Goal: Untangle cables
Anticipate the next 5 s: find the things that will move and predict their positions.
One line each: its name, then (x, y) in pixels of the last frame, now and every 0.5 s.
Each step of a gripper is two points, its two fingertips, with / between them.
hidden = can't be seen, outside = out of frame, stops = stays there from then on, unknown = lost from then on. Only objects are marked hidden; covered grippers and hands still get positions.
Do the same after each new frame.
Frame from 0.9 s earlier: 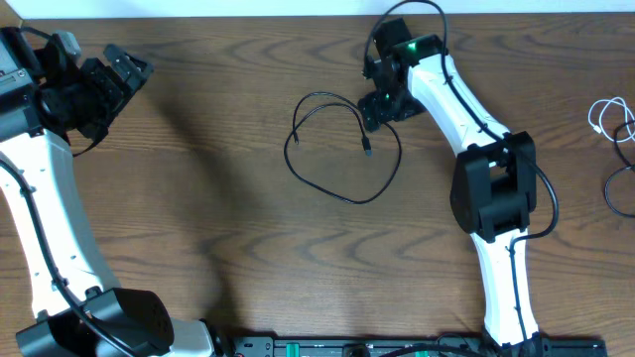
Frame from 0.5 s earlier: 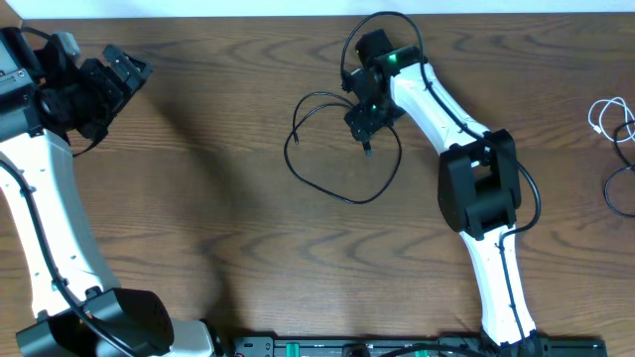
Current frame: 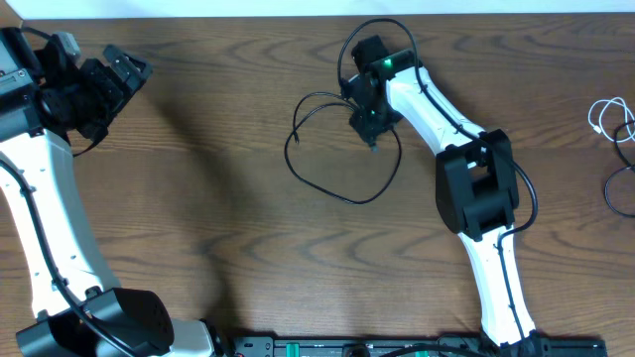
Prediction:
black USB cable: (342, 147) (344, 156) (492, 87) (587, 134) (600, 150) (599, 150) (599, 150) (599, 150) hidden (599, 150) (599, 150)
robot's left gripper: (117, 105)/(150, 69) (117, 105)/(150, 69) (117, 105)/(149, 69) (117, 105)/(150, 69) (146, 95)/(186, 71) (205, 97)/(251, 92) (216, 98)/(263, 95) stops
robot's right gripper: (364, 140)/(383, 125) (388, 144)/(388, 143) (525, 69)/(526, 69) outside (561, 71)/(608, 85) (478, 73)/(533, 74) (499, 86)/(564, 87) (506, 80)/(573, 81) (508, 92)/(577, 88) (491, 174)/(553, 172) (481, 195)/(539, 193)

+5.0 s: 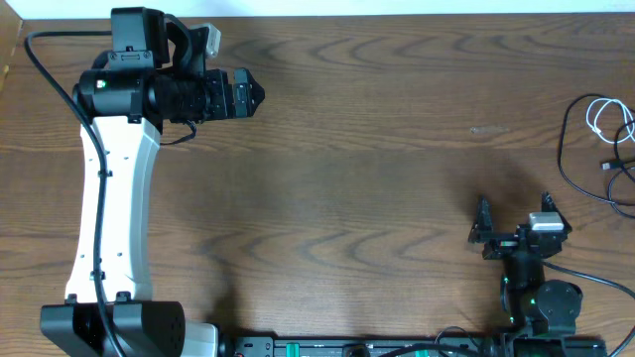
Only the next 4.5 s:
robot's left gripper: (215, 98)/(262, 95) (215, 98)/(262, 95) (215, 98)/(262, 95) (193, 86)/(247, 90) (200, 155)/(253, 166) (202, 188)/(254, 198) (200, 199)/(253, 207) stops

